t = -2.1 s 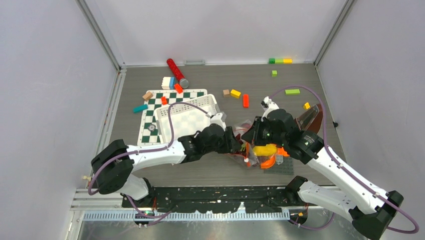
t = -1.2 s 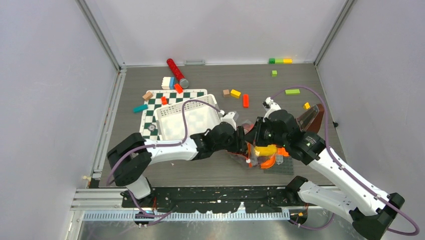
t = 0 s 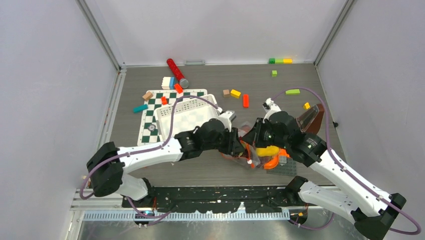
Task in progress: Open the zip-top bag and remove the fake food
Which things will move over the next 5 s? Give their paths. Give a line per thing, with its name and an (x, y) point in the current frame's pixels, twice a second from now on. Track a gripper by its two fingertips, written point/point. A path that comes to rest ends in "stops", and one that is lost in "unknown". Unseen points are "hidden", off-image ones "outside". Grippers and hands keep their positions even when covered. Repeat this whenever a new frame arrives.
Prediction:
orange toy carrot: (246, 145) (240, 146) (218, 144) (197, 127) (203, 119) (207, 115) (208, 117) (209, 118) (206, 119) (203, 119) (202, 120)
robot's left gripper: (239, 148)/(244, 150) (229, 156)/(234, 159) (203, 155)/(207, 159) (190, 136)/(197, 137) (201, 125)/(207, 124) (211, 121)/(216, 120) (213, 124)/(218, 123) (210, 121)/(228, 117) (208, 116)/(221, 115) (225, 144)/(230, 145) (238, 150)/(244, 151)

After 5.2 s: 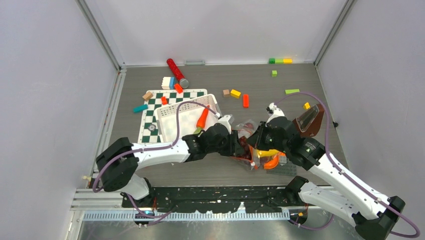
robot's left gripper: (237, 150)/(244, 151) (232, 149)/(243, 149) (227, 150)/(240, 150) (228, 151)/(244, 150) (230, 150)/(243, 149) (232, 150)/(243, 149) (231, 156)/(244, 154) (232, 157)/(246, 153) (236, 157)/(245, 154) (239, 155)/(245, 154) (238, 154)/(244, 154)

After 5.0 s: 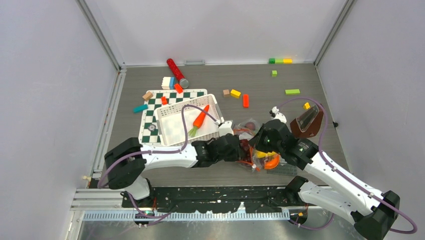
dark red toy grapes: (243, 149) (243, 149) (242, 149) (240, 149) (239, 152) (237, 152) (236, 152) (235, 153) (236, 154) (235, 153) (233, 152)
robot's left gripper: (238, 154)/(244, 154) (239, 152)/(244, 152) (239, 149)/(245, 150) (231, 140)/(239, 142) (232, 143)/(240, 145) (209, 149)/(228, 147) (213, 151)/(228, 143) (219, 153)/(234, 144) (221, 153)/(235, 145) (213, 149)/(226, 140) (211, 153)/(214, 148)

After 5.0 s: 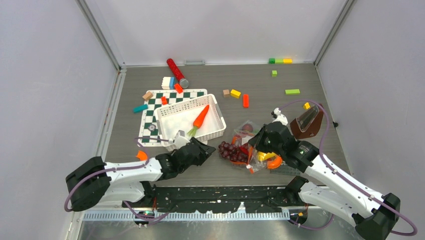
robot's left gripper: (211, 153)/(214, 148) (216, 148)/(217, 145) (217, 146)/(218, 141) (214, 145)/(222, 139) (204, 156)/(214, 158) (207, 154)/(212, 160) (212, 147)/(216, 156) (214, 145)/(218, 153) (217, 143)/(220, 151) (220, 145)/(222, 150) (220, 147)/(221, 147)

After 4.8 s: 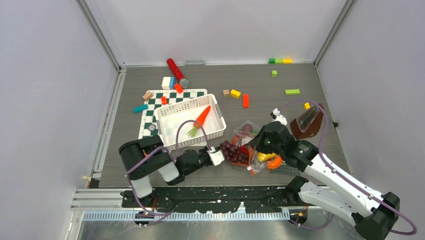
dark red toy grapes: (234, 152) (229, 151) (225, 149) (214, 145) (194, 125) (185, 118) (175, 108) (176, 110) (177, 122) (174, 126) (175, 131)
robot's left gripper: (221, 147)/(221, 147) (220, 145)/(220, 146) (208, 144)/(208, 144) (202, 135)/(203, 136) (193, 118)/(193, 118) (178, 107)/(179, 107) (165, 99)/(166, 99) (170, 105)/(171, 105) (172, 118)/(173, 118) (165, 119)/(182, 118) (182, 116)/(201, 120)

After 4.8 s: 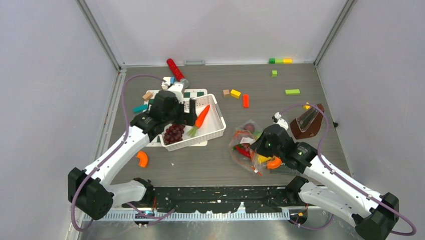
robot's left gripper: (177, 114)/(197, 117) (177, 119)/(197, 122) (173, 124)/(194, 127) (194, 139)/(208, 139) (232, 145)/(237, 146) (245, 155)/(250, 155) (244, 155)/(247, 155) (238, 153)/(243, 152) (231, 153)/(238, 152) (231, 149)/(238, 148) (239, 149)/(244, 148)
robot's right gripper: (252, 147)/(252, 147) (252, 147)/(252, 147) (252, 147)/(252, 147) (253, 147)/(253, 147) (253, 146)/(253, 146) (254, 146)/(254, 146) (253, 147)/(253, 147) (249, 148)/(250, 148) (244, 146)/(244, 146) stops

